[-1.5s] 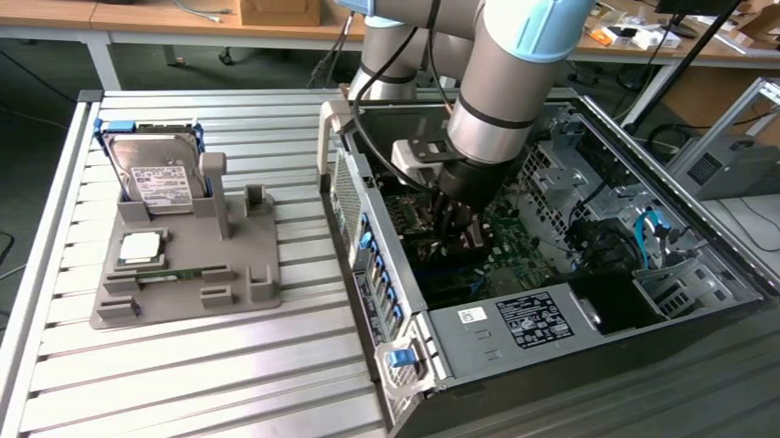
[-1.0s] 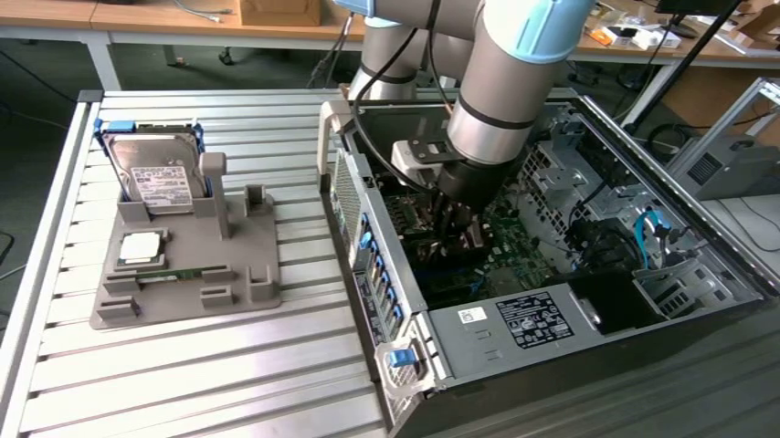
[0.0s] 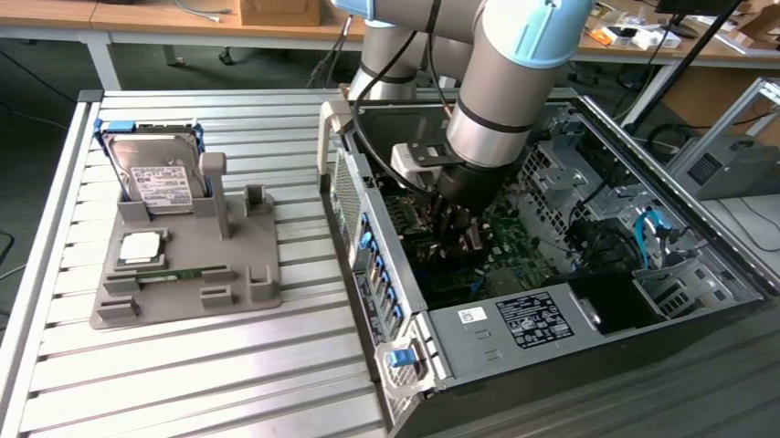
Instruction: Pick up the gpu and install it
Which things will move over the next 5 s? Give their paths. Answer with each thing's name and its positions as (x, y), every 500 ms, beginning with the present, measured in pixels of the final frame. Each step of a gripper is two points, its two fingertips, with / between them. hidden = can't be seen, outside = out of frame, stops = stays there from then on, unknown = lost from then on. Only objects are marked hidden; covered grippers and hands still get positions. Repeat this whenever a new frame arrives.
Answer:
gripper: (433, 251)/(437, 262) (433, 251)/(438, 261) (433, 251)/(437, 262) (433, 253)/(437, 263) (433, 253)/(437, 263) (432, 250)/(438, 265) (432, 247)/(439, 265) (435, 240)/(443, 258) (437, 232)/(445, 251) (440, 235)/(444, 243) (446, 238)/(446, 239)

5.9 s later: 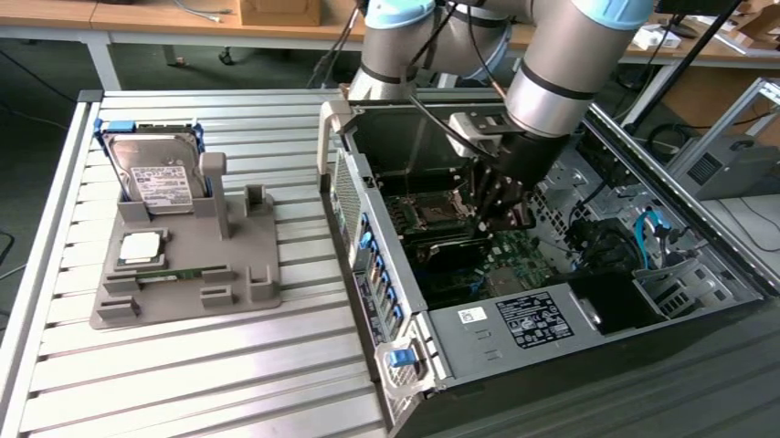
gripper: (474, 235)/(474, 236) (488, 233)/(489, 234) (495, 232)/(495, 233) (495, 232)/(495, 233) (493, 233)/(493, 233) (477, 235)/(477, 235) (462, 236)/(462, 237) (440, 239)/(440, 240) (431, 240)/(431, 240) (427, 240)/(427, 241) (425, 243)/(425, 243)

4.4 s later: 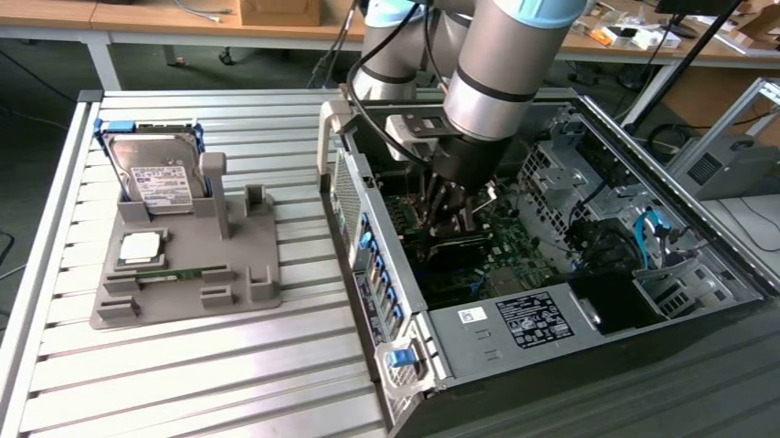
gripper: (428, 240)/(428, 240) (425, 243)/(425, 243) (424, 244)/(425, 244) (424, 245)/(424, 245) (423, 245)/(423, 246) (426, 239)/(426, 240) (424, 234)/(424, 235) (417, 233)/(417, 233) (413, 236)/(413, 237) stops

